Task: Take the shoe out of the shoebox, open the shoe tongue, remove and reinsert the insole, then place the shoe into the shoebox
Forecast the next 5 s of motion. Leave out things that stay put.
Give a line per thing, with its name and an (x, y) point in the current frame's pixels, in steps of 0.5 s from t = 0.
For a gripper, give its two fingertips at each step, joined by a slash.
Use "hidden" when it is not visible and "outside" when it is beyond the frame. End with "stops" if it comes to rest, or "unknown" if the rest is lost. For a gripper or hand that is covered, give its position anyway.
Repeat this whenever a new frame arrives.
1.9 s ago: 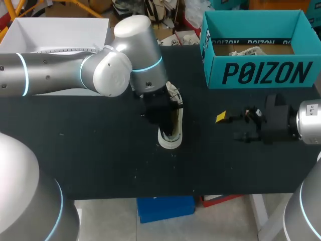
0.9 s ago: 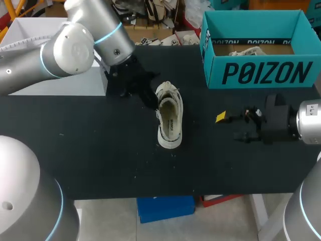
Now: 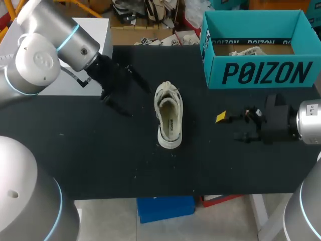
robot's left gripper: (151, 94)/(134, 115) (135, 89)/(125, 110) (119, 89)/(116, 110) (117, 90)/(116, 111) (138, 89)/(137, 101) (159, 92)/(159, 92) (166, 102)/(166, 102) (169, 110)/(169, 110) (158, 100)/(158, 100) (127, 98)/(127, 98) (103, 102)/(103, 108)

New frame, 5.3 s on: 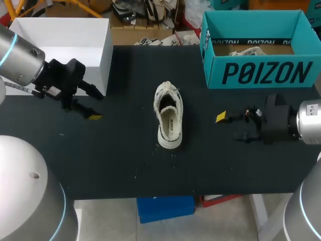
robot's right gripper: (217, 120)/(231, 135) (217, 120)/(231, 135) (217, 120)/(231, 135) (215, 118)/(230, 129) (198, 108)/(219, 113) (186, 103)/(210, 105) (181, 99)/(205, 98) (175, 100)/(189, 100) (174, 108)/(183, 107) (178, 109)/(187, 109) (176, 114)/(185, 113)

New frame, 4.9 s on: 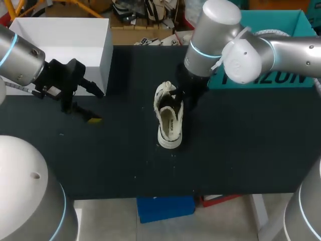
black and white canvas shoe: (169, 115) (170, 115) (169, 116) (174, 104) (180, 93) (185, 86) (193, 85) (209, 79) (226, 60) (232, 50) (235, 47)
robot's right gripper: (176, 112)/(185, 111) (176, 116)/(182, 115) (178, 115)/(178, 115) (176, 112)/(176, 112) (184, 90)/(184, 90) (191, 75)/(191, 74) (190, 75)/(190, 74) (211, 70)/(211, 69) (227, 46)/(227, 46) (231, 40)/(231, 40) (233, 39)/(233, 38)

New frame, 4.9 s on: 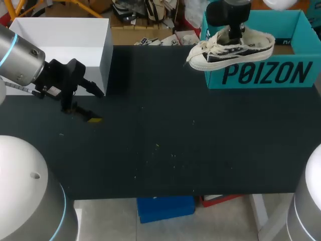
black and white canvas shoe: (231, 49) (249, 37) (263, 25) (263, 26) (258, 30) (254, 34) (253, 36) (251, 38) (252, 41) (249, 45) (249, 44)
robot's right gripper: (231, 40)/(231, 39) (248, 29)/(248, 29) (264, 17)/(264, 16) (262, 14)/(262, 14) (255, 21)/(255, 21) (253, 28)/(253, 27) (251, 31)/(251, 31) (251, 33)/(251, 33) (251, 34)/(251, 34) (251, 38)/(250, 31) (253, 29)/(253, 27)

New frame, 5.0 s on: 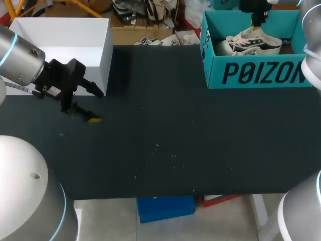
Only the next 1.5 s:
robot's right gripper: (253, 29)/(253, 27) (257, 22)/(257, 20) (250, 19)/(251, 14) (251, 31)/(255, 27)

